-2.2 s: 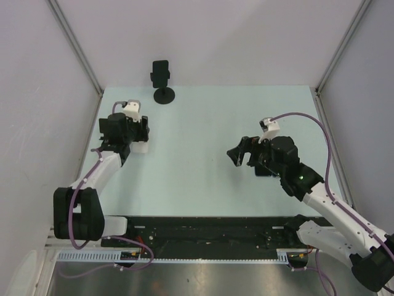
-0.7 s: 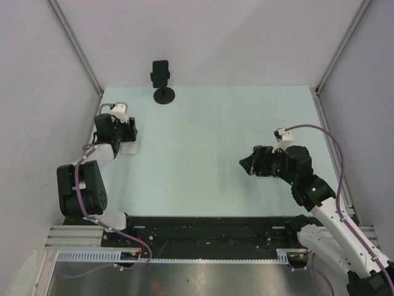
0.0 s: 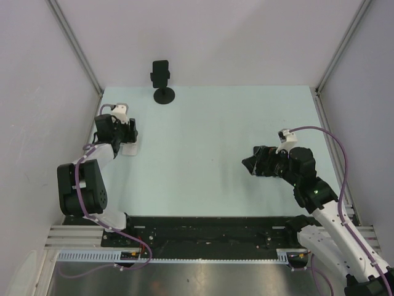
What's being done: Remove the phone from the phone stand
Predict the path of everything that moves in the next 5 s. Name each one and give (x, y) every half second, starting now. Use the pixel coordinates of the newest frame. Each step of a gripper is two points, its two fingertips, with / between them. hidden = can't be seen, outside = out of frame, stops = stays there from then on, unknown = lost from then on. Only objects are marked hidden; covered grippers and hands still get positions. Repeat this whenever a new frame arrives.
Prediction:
black round-base phone stand: (163, 88) (163, 88) (163, 88) (163, 88) (163, 88) (163, 88) (163, 88) (163, 88) (163, 90) (181, 113) (205, 143)
black smartphone: (161, 73) (161, 73) (161, 73) (161, 73) (161, 73) (161, 73) (161, 73) (161, 73) (162, 74) (182, 95) (209, 125)
robot's left gripper: (123, 131)/(136, 132) (124, 129)/(137, 131) (123, 128)/(138, 130) (119, 125)/(136, 127) (116, 123)/(134, 125) (123, 94)/(144, 96) (138, 71)/(156, 74) (148, 62)/(163, 66) (161, 65)/(166, 66) (173, 75)/(173, 75) (215, 118)/(216, 118)
robot's right gripper: (243, 160)/(261, 159) (244, 160)/(261, 159) (244, 159)/(261, 159) (244, 157)/(260, 157) (245, 157)/(261, 157) (252, 152)/(268, 153) (253, 153)/(269, 152) (251, 152)/(267, 151) (252, 150)/(269, 149) (255, 150)/(271, 148) (260, 147)/(279, 146)

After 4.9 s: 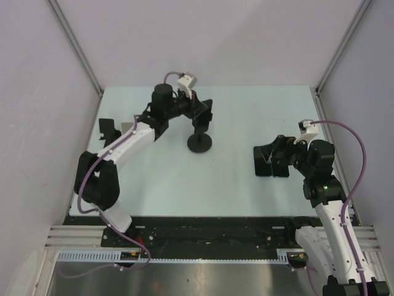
black round-base phone stand: (201, 135) (208, 153) (209, 158) (209, 158) (209, 158) (209, 158) (209, 158) (210, 160) (211, 161) stops
black smartphone: (203, 115) (212, 139) (214, 146) (214, 146) (214, 146) (214, 146) (213, 147) (214, 150) (215, 152) stops
robot's left gripper: (205, 105)/(206, 105) (218, 134)/(219, 134) (208, 123)/(224, 133) (177, 119)/(196, 131) (174, 135)/(192, 148) (179, 138)/(196, 153) (186, 143)/(201, 159) (193, 148)/(206, 162) (203, 148)/(215, 161) (210, 155)/(210, 155) (210, 154)/(211, 156)
robot's right gripper: (261, 147)/(279, 146) (252, 148)/(271, 147) (227, 153)/(245, 146) (216, 144)/(237, 136) (210, 137)/(231, 130) (206, 139)/(225, 133) (206, 140)/(222, 134) (207, 144)/(222, 138) (207, 148)/(221, 141) stops

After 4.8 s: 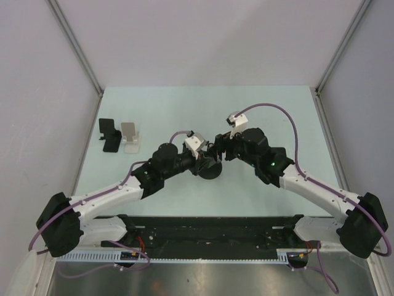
black smartphone: (215, 153) (215, 153) (215, 153) (215, 152) (216, 152) (216, 151) (216, 151) (215, 151) (215, 149) (227, 146) (261, 150)
robot's left gripper: (210, 155)/(211, 156) (209, 155)/(210, 157) (207, 155)/(209, 157) (199, 149)/(211, 161) (201, 150)/(212, 160) (207, 153)/(211, 157) (206, 154)/(209, 156) (201, 153)/(203, 155) (192, 144)/(203, 155) (166, 130)/(185, 143) (156, 130)/(177, 141)
robot's right gripper: (209, 148)/(224, 141) (209, 149)/(222, 141) (209, 150)/(221, 142) (209, 149)/(224, 142) (210, 148)/(225, 142) (209, 148)/(225, 143) (210, 148)/(224, 142) (207, 151)/(219, 143) (206, 151)/(217, 142) (210, 139)/(223, 130) (265, 129)/(283, 127)

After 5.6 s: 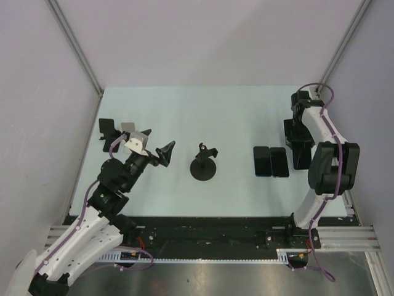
black smartphone: (302, 154) (300, 162) (298, 162) (297, 161) stops
robot's left gripper: (152, 130)/(174, 140) (152, 130)/(175, 142) (153, 130)/(175, 142) (153, 130)/(175, 142) (153, 130)/(175, 142) (154, 131)/(176, 143) (155, 131)/(176, 143) (156, 132)/(178, 144) (166, 137)/(186, 146) (184, 144)/(207, 150) (192, 152)/(211, 156)
robot's right gripper: (294, 148)/(311, 146) (294, 156)/(311, 155) (289, 156)/(305, 156) (288, 155)/(305, 155) (291, 145)/(308, 149) (298, 146)/(312, 155) (292, 146)/(305, 155) (289, 146)/(302, 154) (287, 127)/(306, 135) (278, 125)/(301, 129) (268, 128)/(292, 130)

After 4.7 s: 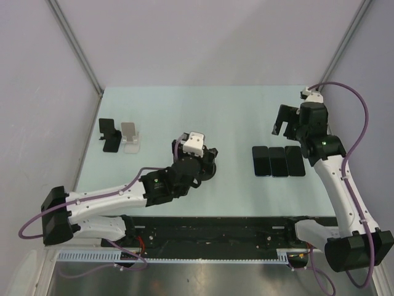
black round-base phone stand: (203, 163) (203, 163) (200, 162) (189, 157) (168, 142) (159, 137) (155, 134) stops
robot's left gripper: (189, 147)/(212, 152) (195, 155)/(207, 158) (195, 154)/(195, 154) (178, 143)/(178, 143) (154, 127)/(154, 127) (144, 121)/(144, 121) (142, 119)/(142, 119) (132, 115)/(147, 117) (100, 111)/(127, 110) (41, 149)/(70, 136) (44, 159)/(71, 146)
robot's right gripper: (276, 125)/(299, 130) (269, 127)/(294, 130) (270, 127)/(294, 129) (269, 128)/(293, 130) (268, 129)/(292, 131) (268, 129)/(293, 130) (267, 128)/(292, 129) (268, 128)/(293, 129) (287, 120)/(315, 123) (312, 115)/(343, 122) (317, 112)/(348, 120)

